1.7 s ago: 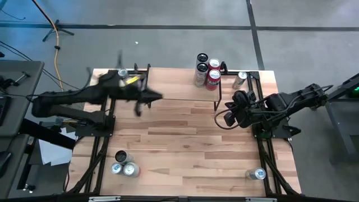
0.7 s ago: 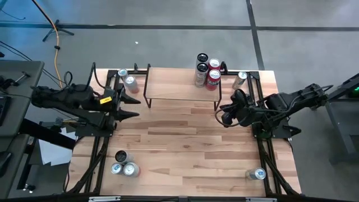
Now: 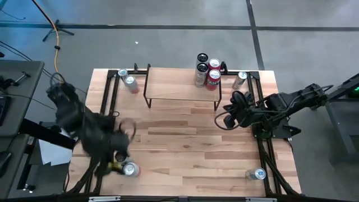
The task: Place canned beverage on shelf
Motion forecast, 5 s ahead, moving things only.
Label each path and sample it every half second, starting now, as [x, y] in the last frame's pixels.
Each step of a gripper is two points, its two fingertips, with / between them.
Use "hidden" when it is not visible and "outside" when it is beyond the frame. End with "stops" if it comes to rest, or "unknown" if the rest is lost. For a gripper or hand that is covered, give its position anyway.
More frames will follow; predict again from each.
silver can with black lid: [124, 157] [124, 157] [124, 157] [124, 157] [124, 157] [124, 157] [124, 157] [124, 157] [125, 158] [129, 149] [135, 137]
robot's left gripper: [127, 158]/[123, 172] [118, 157]/[120, 171] [116, 159]/[116, 174] [115, 146]/[117, 163] [114, 145]/[118, 162] [120, 144]/[122, 161] [120, 144]/[122, 161] [122, 145]/[123, 160] [124, 148]/[124, 160] [125, 149]/[125, 158] [125, 132]/[126, 140]

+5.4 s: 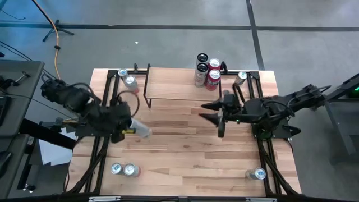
silver can with black lid: [139, 128] [153, 117] [159, 118] [162, 114] [171, 112] [183, 111] [203, 110] [199, 91] stops
robot's left gripper: [133, 117]/[134, 126] [144, 107]/[144, 116] [154, 110]/[154, 119] [158, 106]/[159, 115] [159, 103]/[161, 111] [144, 94]/[149, 109] [150, 101]/[155, 112] [154, 97]/[157, 108] [155, 96]/[156, 108] [155, 98]/[156, 110] [155, 98]/[156, 111]
robot's right gripper: [200, 113]/[201, 107] [171, 121]/[177, 104] [160, 127]/[162, 109] [160, 128]/[163, 111] [162, 118]/[165, 107] [188, 116]/[190, 106] [197, 117]/[202, 110] [188, 92]/[197, 88] [194, 86]/[203, 85] [193, 85]/[203, 84] [191, 87]/[201, 85]

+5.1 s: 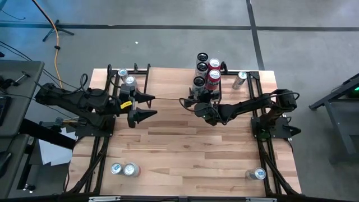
robot's left gripper: [155, 98]/[156, 111] [155, 98]/[156, 110] [155, 97]/[156, 110] [155, 97]/[156, 109] [155, 97]/[156, 109] [155, 97]/[156, 109] [155, 96]/[156, 108] [154, 93]/[156, 105] [154, 92]/[156, 105] stops
robot's right gripper: [190, 88]/[200, 85] [188, 88]/[199, 85] [188, 86]/[198, 82] [188, 84]/[198, 80] [185, 87]/[195, 82] [186, 86]/[196, 81] [187, 86]/[200, 80] [189, 92]/[202, 83] [190, 104]/[201, 95] [186, 125]/[194, 114] [184, 139]/[189, 127]

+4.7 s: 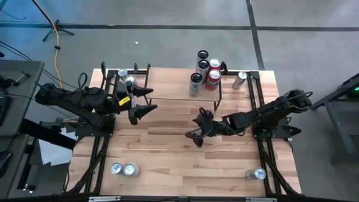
silver can with black lid: [196, 85] [196, 85] [196, 85] [196, 85] [196, 85] [196, 85] [201, 83] [203, 82] stops
robot's left gripper: [153, 90]/[156, 104] [154, 90]/[157, 104] [160, 100]/[164, 113] [175, 92]/[181, 104] [182, 88]/[183, 90] [185, 90]/[185, 90] [193, 88]/[193, 88] [199, 88]/[199, 88] [186, 89]/[186, 89] [157, 112]/[157, 112] [153, 116]/[153, 116]
robot's right gripper: [186, 133]/[192, 121] [182, 139]/[185, 126] [193, 136]/[194, 120] [208, 136]/[214, 121] [212, 135]/[218, 121] [212, 134]/[218, 120] [212, 133]/[219, 119] [212, 133]/[219, 119] [207, 131]/[214, 118] [200, 126]/[204, 112] [199, 128]/[203, 113]

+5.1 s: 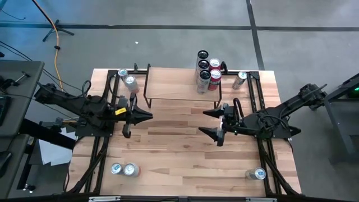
slim blue can: [256, 174] [256, 174] [256, 174] hidden hidden hidden hidden [200, 137] [193, 135] [181, 131] [182, 131]
robot's left gripper: [153, 116]/[153, 116] [153, 116]/[153, 116] [153, 116]/[153, 116] [153, 116]/[153, 116] [153, 116]/[153, 116] [153, 116]/[153, 116] [153, 115]/[153, 115] [151, 103]/[151, 110] [154, 100]/[154, 117] [172, 122]/[171, 137] [181, 127]/[178, 141]
robot's right gripper: [199, 128]/[203, 113] [203, 140]/[204, 132] [240, 167]/[256, 164] [252, 172]/[268, 167] [250, 177]/[266, 172] [251, 176]/[265, 172] [252, 178]/[261, 174] [214, 150]/[221, 144] [198, 134]/[203, 127] [187, 134]/[191, 126] [187, 133]/[191, 125]

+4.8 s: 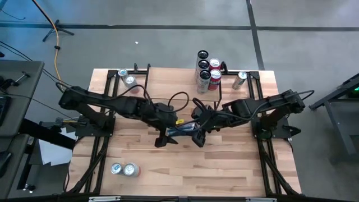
slim blue can: [181, 131] [182, 131] [182, 128] [167, 109] [162, 106] [164, 102] [164, 100] [170, 97] [172, 89] [173, 81] [174, 84]
robot's left gripper: [180, 126]/[177, 141] [181, 128]/[180, 134] [177, 123]/[177, 128] [161, 107]/[161, 113] [161, 107]/[161, 112] [164, 100]/[165, 105] [164, 99]/[165, 104] [167, 98]/[169, 103] [176, 88]/[179, 92] [171, 83]/[175, 87] [172, 85]/[176, 88]
robot's right gripper: [187, 133]/[191, 125] [187, 133]/[191, 125] [186, 133]/[191, 122] [199, 125]/[205, 112] [205, 138]/[211, 128] [193, 122]/[195, 111] [192, 122]/[194, 114] [192, 122]/[194, 114] [194, 125]/[195, 118] [194, 123]/[195, 117] [179, 116]/[184, 108]

